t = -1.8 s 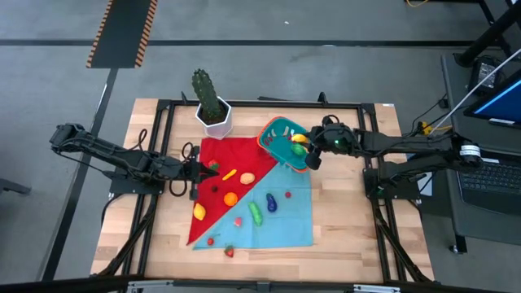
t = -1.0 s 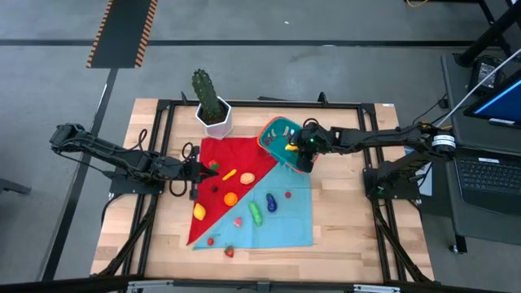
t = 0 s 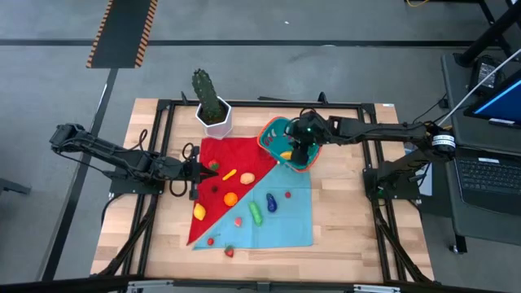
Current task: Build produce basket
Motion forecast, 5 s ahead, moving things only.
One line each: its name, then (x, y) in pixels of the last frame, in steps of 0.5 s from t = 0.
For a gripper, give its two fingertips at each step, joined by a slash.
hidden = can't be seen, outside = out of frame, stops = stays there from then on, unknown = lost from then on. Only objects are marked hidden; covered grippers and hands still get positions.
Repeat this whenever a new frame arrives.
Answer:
robot's right gripper: (289, 145)/(291, 137) (291, 173)/(292, 166) (289, 192)/(290, 182) (287, 198)/(289, 189) stops

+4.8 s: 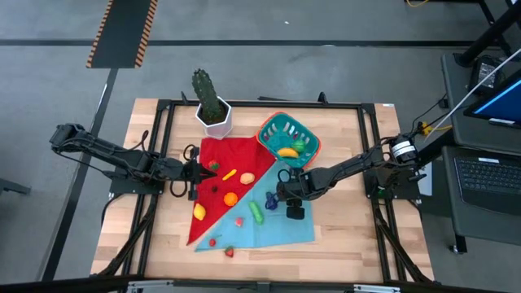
small red toy berry: hidden hidden hidden hidden hidden (293, 173) (294, 165) (297, 148) (298, 134) (294, 127) (290, 125)
robot's right gripper: (287, 199)/(287, 192) (287, 198)/(287, 193) (287, 198)/(288, 194) (286, 197)/(286, 192) (289, 181)/(290, 177) (291, 176)/(292, 172) (293, 173)/(293, 169) (296, 148)/(298, 145) (296, 133)/(299, 130) (292, 128)/(293, 125) (290, 128)/(291, 125)

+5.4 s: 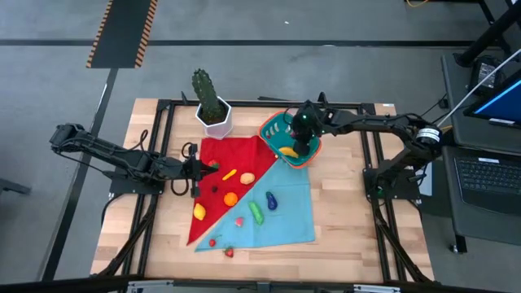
robot's left gripper: (218, 170)/(218, 170) (218, 170)/(218, 170) (218, 170)/(218, 170) (218, 170)/(218, 170) (218, 171)/(218, 171) (218, 165)/(219, 173) (219, 165)/(219, 177) (216, 153)/(218, 166) (217, 147)/(220, 159) (219, 155)/(221, 168) (215, 160)/(213, 172)
robot's right gripper: (293, 138)/(294, 135) (293, 144)/(294, 140) (292, 143)/(293, 138) (285, 134)/(287, 129) (280, 141)/(282, 135) (277, 147)/(279, 141) stops

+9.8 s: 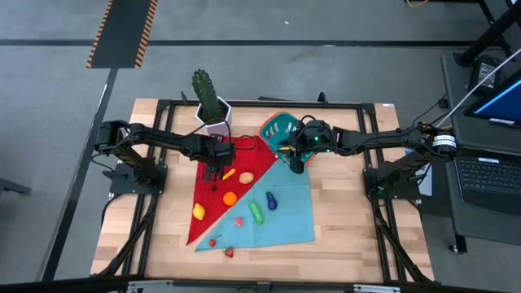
robot's left gripper: (220, 155)/(218, 164) (220, 155)/(218, 165) (220, 153)/(218, 166) (218, 156)/(216, 171) (213, 154)/(213, 169) (213, 154)/(213, 169) (208, 157)/(207, 172) (209, 154)/(208, 168) stops

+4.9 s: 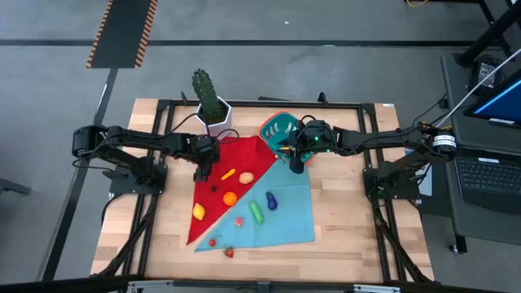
green toy bell pepper: hidden hidden hidden hidden hidden hidden hidden (212, 151) (219, 163) (226, 159) (233, 156)
robot's left gripper: (211, 155)/(210, 169) (210, 156)/(209, 170) (211, 155)/(210, 169) (211, 157)/(211, 166) (210, 156)/(210, 164) (211, 159)/(211, 167) (215, 152)/(215, 161) (213, 148)/(215, 157) (222, 158)/(223, 167) (222, 155)/(223, 165) (224, 148)/(227, 156)
robot's right gripper: (277, 151)/(278, 144) (277, 151)/(278, 144) (277, 151)/(278, 144) (277, 151)/(278, 144) (277, 151)/(278, 144) (277, 151)/(278, 144) (277, 151)/(278, 145) (281, 155)/(281, 149) (292, 162)/(291, 155) (296, 174)/(293, 168) (296, 175)/(293, 169)

